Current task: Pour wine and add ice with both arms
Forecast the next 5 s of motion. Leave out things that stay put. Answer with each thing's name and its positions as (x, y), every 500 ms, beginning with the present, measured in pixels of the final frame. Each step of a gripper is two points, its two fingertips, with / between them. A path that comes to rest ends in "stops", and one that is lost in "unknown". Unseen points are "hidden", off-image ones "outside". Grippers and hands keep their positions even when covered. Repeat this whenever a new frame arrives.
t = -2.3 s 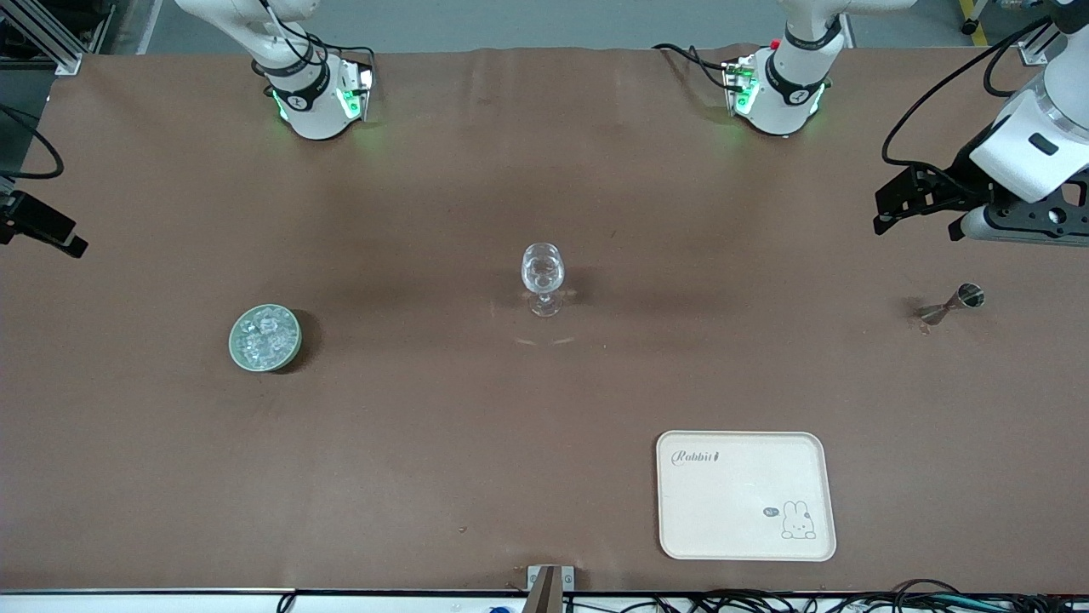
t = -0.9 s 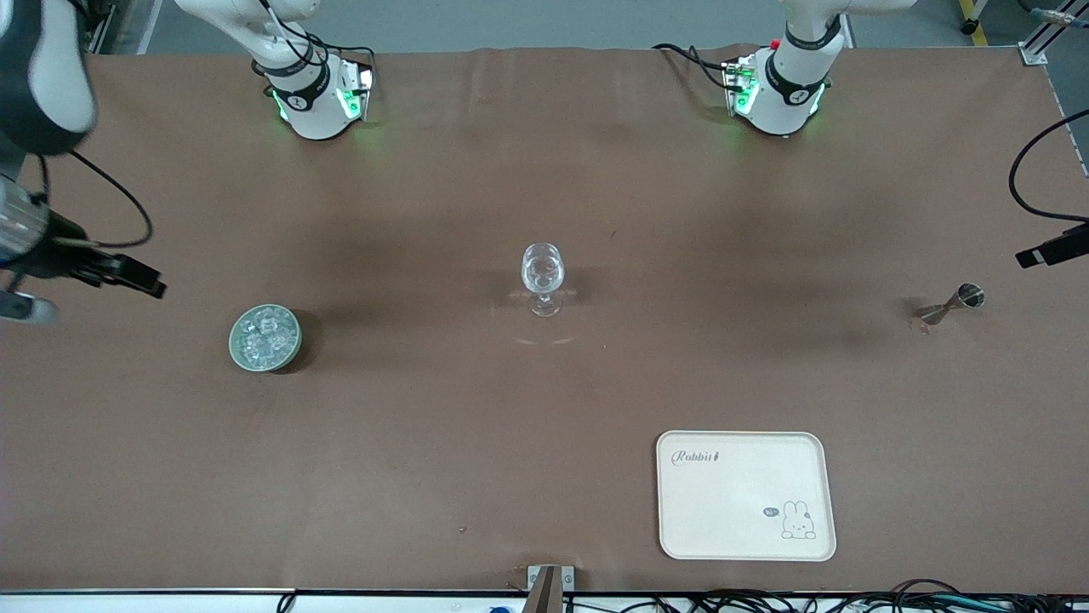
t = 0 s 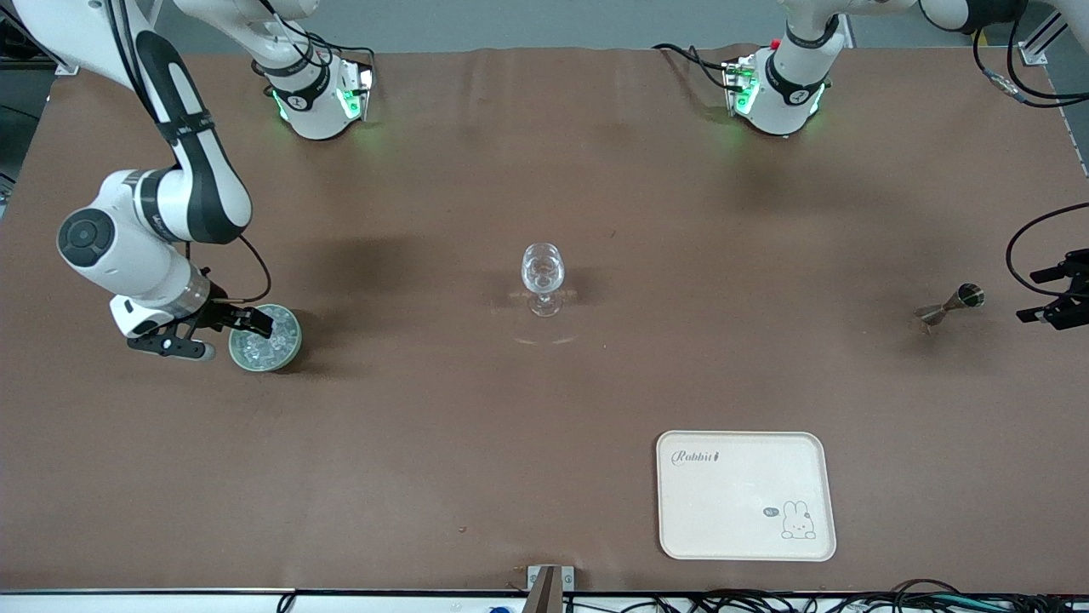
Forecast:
steel jigger: (953, 306) (953, 306) (953, 306) (953, 306) (953, 306) (953, 306) (953, 306) (953, 306) (958, 303) (965, 294) (938, 280)
clear ice cube: (260, 339) (260, 339) (260, 339) (260, 339) (260, 339) (259, 339) (243, 341) (185, 340) (98, 307) (44, 257) (46, 237)
robot's left gripper: (1020, 317)/(1032, 281) (1040, 319)/(1049, 282) (1013, 313)/(1010, 276) (984, 317)/(969, 279) (969, 317)/(954, 277) (962, 329)/(944, 289) (953, 325)/(940, 294) (945, 314)/(941, 305) (950, 307)/(946, 298) (954, 305)/(951, 294) (936, 296)/(933, 285)
robot's right gripper: (220, 327)/(265, 333) (235, 329)/(276, 334) (247, 327)/(282, 331) (253, 324)/(284, 328) (259, 325)/(280, 327) (260, 328)/(273, 329) (251, 329)/(264, 330) (192, 337)/(207, 339) (88, 306)/(106, 309) (39, 234)/(59, 238) (49, 230)/(70, 233)

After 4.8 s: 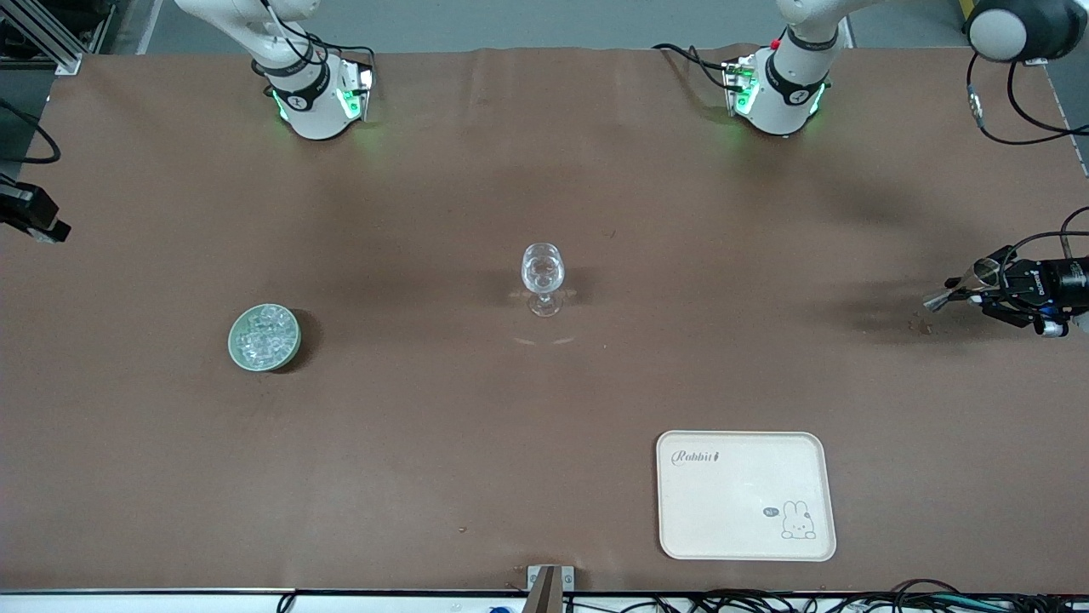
steel jigger: (961, 286) (899, 271) (814, 264) (729, 257) (658, 254) (623, 261) (597, 264) (579, 266) stops
robot's left gripper: (949, 295)/(947, 284) (888, 280)/(886, 268) (806, 262)/(806, 250) (722, 269)/(724, 257) (648, 265)/(650, 253) (617, 275)/(618, 264) (593, 279)/(594, 268) (577, 277)/(579, 267) (572, 275)/(574, 265) (577, 280)/(579, 270) (578, 283)/(580, 273)

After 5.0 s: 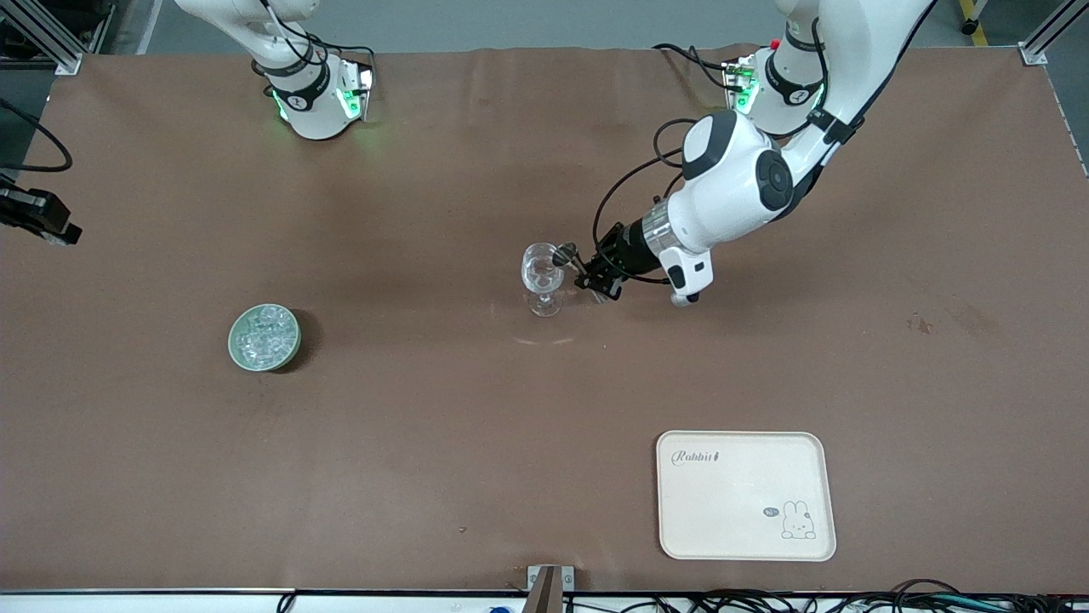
steel jigger: (575, 269) (575, 271) (571, 269) (567, 267) (618, 292) (671, 318) (749, 372) (774, 428) (772, 463) (769, 478) (766, 479)
clear ice cube: (56, 242) (56, 242) (57, 242) (58, 242) (176, 237) (297, 232) (449, 243) (528, 254) (545, 261) (549, 268) (550, 271)
robot's left gripper: (578, 283)/(580, 273) (578, 283)/(581, 273) (575, 283)/(578, 273) (570, 282)/(572, 272) (589, 298)/(589, 287) (661, 332)/(660, 321) (749, 381)/(746, 368) (767, 442)/(763, 429) (766, 478)/(760, 465) (765, 492)/(758, 481) (762, 490)/(755, 480)
robot's right gripper: (57, 233)/(76, 236) (57, 233)/(77, 236) (57, 233)/(77, 236) (58, 233)/(77, 236) (117, 234)/(136, 237) (289, 225)/(306, 231) (444, 236)/(459, 243) (510, 241)/(524, 247) (529, 243)/(543, 250) (533, 251)/(546, 258) (536, 255)/(549, 261)

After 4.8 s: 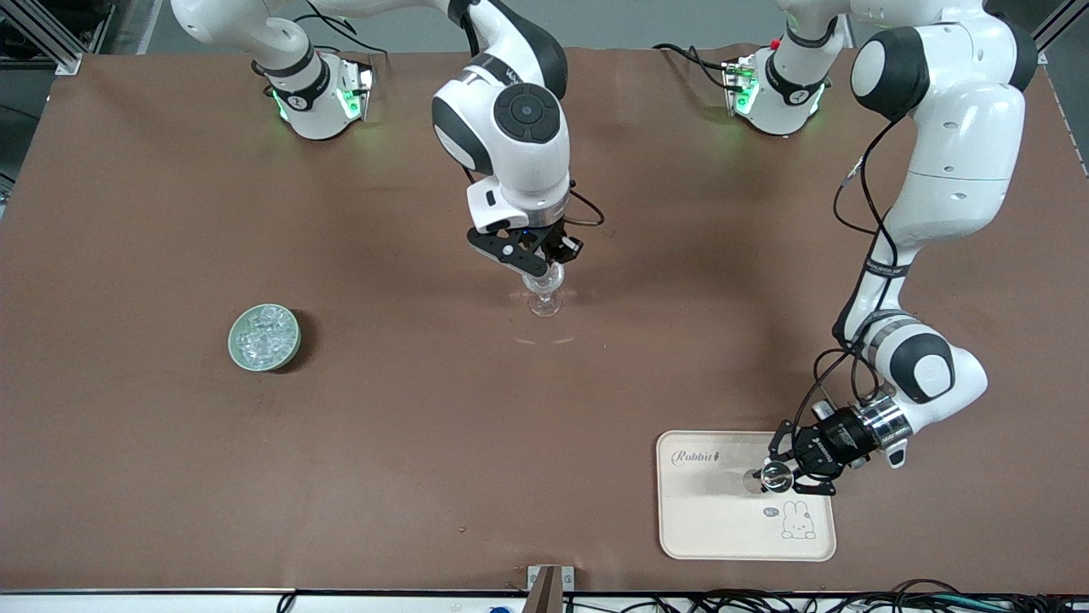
robot's left gripper: (762, 490)/(755, 479) (758, 491)/(751, 481) (751, 493)/(744, 482) (753, 496)/(742, 478) (764, 500)/(749, 477) (788, 498)/(757, 453) (819, 469)/(798, 422) (871, 438)/(872, 394) (881, 365)/(918, 335) (887, 251)/(949, 243) (868, 186)/(935, 183)
robot's right gripper: (536, 255)/(549, 261) (535, 255)/(549, 262) (536, 252)/(549, 259) (533, 251)/(550, 259) (523, 247)/(555, 263) (470, 249)/(519, 277) (316, 248)/(372, 279) (121, 269)/(184, 295) (27, 243)/(101, 260) outside/(70, 239) (4, 229)/(77, 242)

